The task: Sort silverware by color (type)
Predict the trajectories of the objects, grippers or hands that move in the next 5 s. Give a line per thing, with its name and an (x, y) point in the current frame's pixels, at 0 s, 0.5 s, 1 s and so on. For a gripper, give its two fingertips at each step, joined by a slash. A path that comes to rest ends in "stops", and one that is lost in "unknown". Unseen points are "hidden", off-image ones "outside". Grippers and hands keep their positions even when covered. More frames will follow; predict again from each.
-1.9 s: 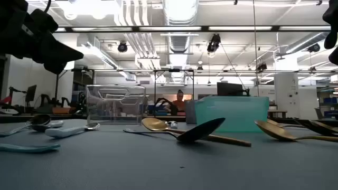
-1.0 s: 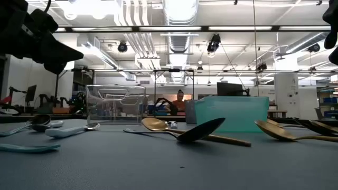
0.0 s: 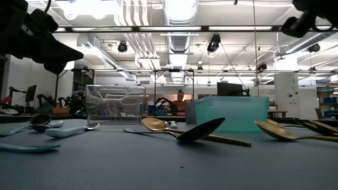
robot's left gripper: (82, 57)/(82, 57) (82, 57)/(82, 57) outside (96, 5)/(96, 5) (107, 28)/(107, 28) (106, 33)/(106, 33) (112, 41)/(112, 41) (118, 31)/(118, 31) (116, 21)/(116, 21) stops
robot's right gripper: outside (220, 9)/(220, 9) (203, 14)/(203, 14) (190, 39)/(190, 39) (228, 63)/(228, 63) (279, 74)/(279, 74) (292, 90)/(292, 90) (281, 95)/(281, 95) (283, 97)/(285, 97) (287, 112)/(292, 113) (290, 127)/(295, 127)

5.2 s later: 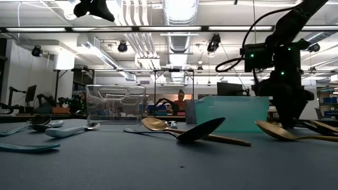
gold spoon: (292, 126) (294, 126) (296, 115) (249, 69) (194, 46) (163, 44) (140, 43) (126, 48) (126, 59) (129, 70) (132, 80)
robot's left gripper: (114, 21)/(114, 21) (114, 21)/(114, 21) (114, 16)/(114, 16) (114, 10)/(114, 10) (114, 10)/(114, 10) (107, 4)/(107, 4) outside outside outside outside outside
robot's right gripper: (286, 129)/(291, 129) (290, 133)/(291, 133) (286, 116)/(286, 116) (234, 61)/(234, 61) (182, 39)/(183, 39) (152, 37)/(153, 37) (136, 38)/(136, 38) (127, 45)/(127, 45) (124, 54)/(124, 54) (131, 67)/(131, 67) (135, 72)/(135, 72)

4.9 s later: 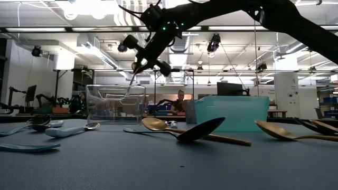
gold spoon: (132, 79) (133, 84) (135, 89) (136, 92) (137, 96) (137, 97) (137, 97) (140, 104) (140, 112) (138, 118) (137, 119)
robot's left gripper: outside outside outside outside outside outside outside outside outside outside (118, 31)/(118, 31)
robot's right gripper: (135, 72)/(135, 72) (133, 76)/(133, 77) (136, 86)/(136, 86) (137, 89)/(137, 89) (138, 91)/(138, 91) (138, 91)/(138, 91) (138, 91)/(138, 91) (138, 91)/(139, 92) (138, 91)/(140, 92) (144, 63)/(146, 64) (185, 41)/(187, 41)

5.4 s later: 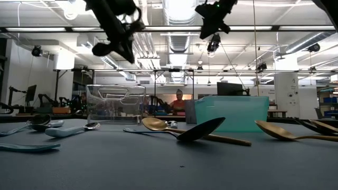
robot's left gripper: (133, 64)/(133, 64) (143, 87)/(143, 87) (141, 94)/(141, 94) (136, 99)/(143, 97) (135, 107)/(143, 107) (131, 105)/(138, 104) (137, 99)/(137, 99) (137, 106)/(137, 106) (139, 111)/(139, 111) (137, 110)/(137, 110) (138, 107)/(138, 107)
robot's right gripper: (200, 39)/(201, 39) (206, 42)/(207, 42) stops

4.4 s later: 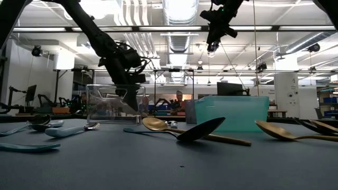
gold spoon: (135, 119) (135, 119) (135, 119) (135, 119) (130, 119) stops
robot's left gripper: (137, 111)/(137, 111) (137, 104)/(137, 104) (138, 113)/(138, 113) (141, 117)/(141, 117) (131, 118)/(131, 118) (131, 102)/(131, 102) (125, 108)/(125, 108) (124, 108)/(129, 106) (124, 112)/(130, 111) (122, 117)/(128, 116) (123, 116)/(128, 116)

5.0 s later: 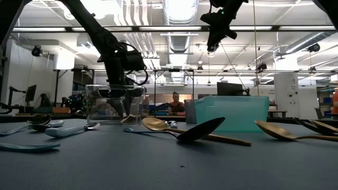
gold spoon: (128, 119) (126, 119) (120, 119) (120, 113) (120, 107) (125, 82) (134, 52) (145, 18) (148, 11) (151, 11) (154, 8)
robot's left gripper: (123, 116)/(128, 116) (120, 119)/(128, 120) (122, 119)/(125, 119) (129, 114)/(129, 114) (130, 106)/(130, 106) (132, 85)/(132, 85) (156, 38)/(156, 38) (157, 1)/(157, 1) (156, 1)/(156, 1) (159, 2)/(159, 2) outside
robot's right gripper: (208, 46)/(209, 47) (207, 46)/(208, 46) (207, 46)/(208, 46) (207, 46)/(208, 46) (207, 46)/(208, 46) (204, 44)/(205, 45) (192, 33)/(193, 34) (180, 13)/(180, 15) (170, 2)/(169, 7) outside outside

